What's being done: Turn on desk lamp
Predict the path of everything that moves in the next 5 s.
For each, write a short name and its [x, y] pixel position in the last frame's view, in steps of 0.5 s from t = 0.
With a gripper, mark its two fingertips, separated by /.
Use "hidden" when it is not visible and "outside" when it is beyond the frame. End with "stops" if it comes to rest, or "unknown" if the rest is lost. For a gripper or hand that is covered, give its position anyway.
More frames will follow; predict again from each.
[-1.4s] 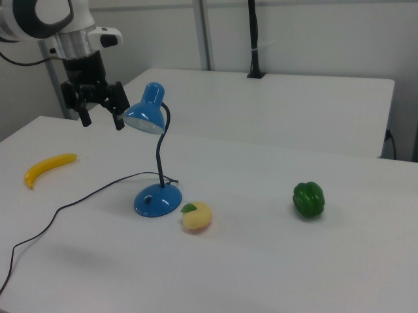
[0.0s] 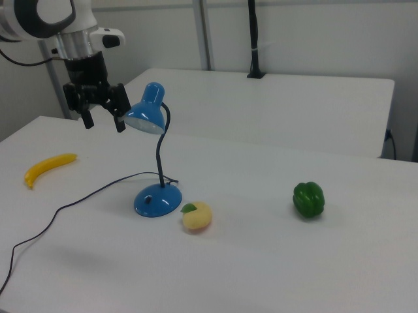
black two-finger gripper: [89, 127]/[121, 131] [100, 145]/[116, 146] [110, 162]/[115, 160] [124, 177]/[128, 176] [137, 193]/[140, 192] [143, 199]/[147, 198] [146, 199]/[149, 198] [147, 200]/[150, 199] [147, 200]/[150, 199] [144, 202]/[147, 200] [140, 203]/[144, 201]

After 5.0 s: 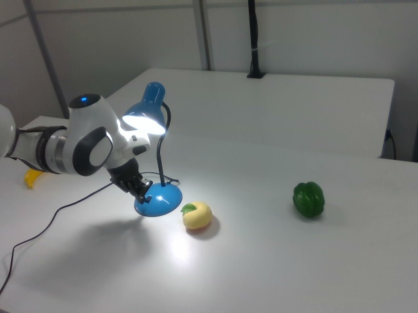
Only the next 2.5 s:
black two-finger gripper: [140, 203]/[144, 202] [126, 192]/[130, 191] [113, 180]/[119, 179] [105, 162]/[121, 163] [97, 145]/[122, 147] [93, 134]/[123, 138]

